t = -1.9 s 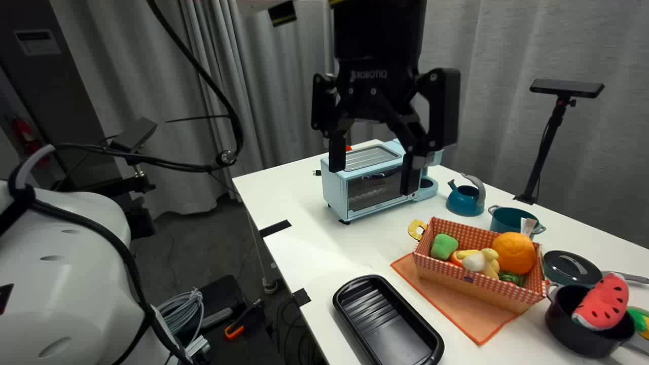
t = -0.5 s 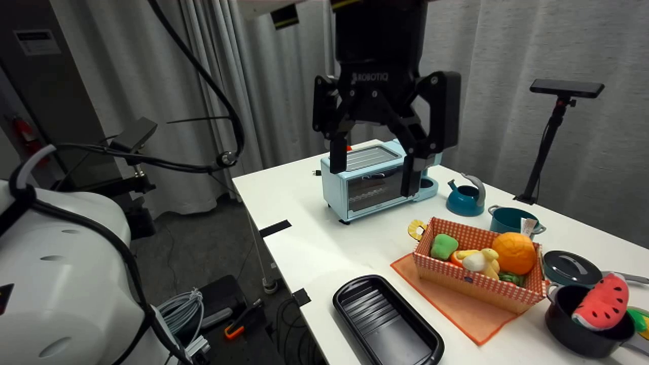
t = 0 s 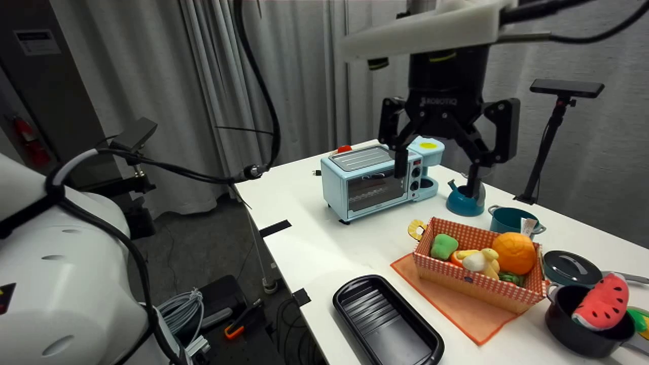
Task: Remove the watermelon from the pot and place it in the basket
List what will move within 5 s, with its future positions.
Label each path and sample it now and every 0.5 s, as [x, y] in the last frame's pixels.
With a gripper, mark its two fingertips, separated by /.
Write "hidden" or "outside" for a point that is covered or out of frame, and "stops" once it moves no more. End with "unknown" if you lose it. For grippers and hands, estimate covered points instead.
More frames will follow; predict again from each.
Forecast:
plush watermelon slice: [602, 303] [602, 303] [602, 303] [602, 303] [602, 303] [602, 303] [600, 304] [600, 305] [602, 309] [607, 305] [604, 257]
gripper: [466, 195]/[401, 178] [514, 173]/[452, 157] [558, 170]/[498, 151] [599, 218]/[541, 192] [608, 274]/[561, 239] [624, 301]/[584, 263] [625, 315]/[588, 277] [624, 323]/[588, 285] [624, 325]/[597, 297] [622, 314]/[615, 306] [638, 273]/[633, 269]

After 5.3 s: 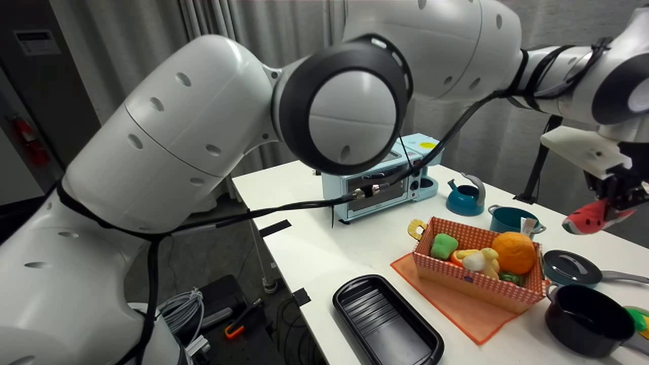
plush watermelon slice: [596, 216] [551, 184] [529, 178] [533, 181] [543, 183] [548, 183] [539, 182] [512, 189] [504, 200] [486, 227] [448, 215]
yellow plush banana: [480, 263] [480, 263] [480, 263] [480, 263] [480, 263] [480, 263] [480, 263] [480, 263] [480, 263] [477, 262] [467, 258]
gripper: [608, 219]/[603, 216] [558, 176]/[554, 173] [534, 177]/[530, 174] [552, 175]/[548, 172] [556, 177]/[551, 175] [565, 175]/[560, 173] [553, 179]/[549, 176] [522, 188]/[518, 185] [514, 198]/[508, 193] [525, 203]/[500, 186] [473, 205]/[446, 187]

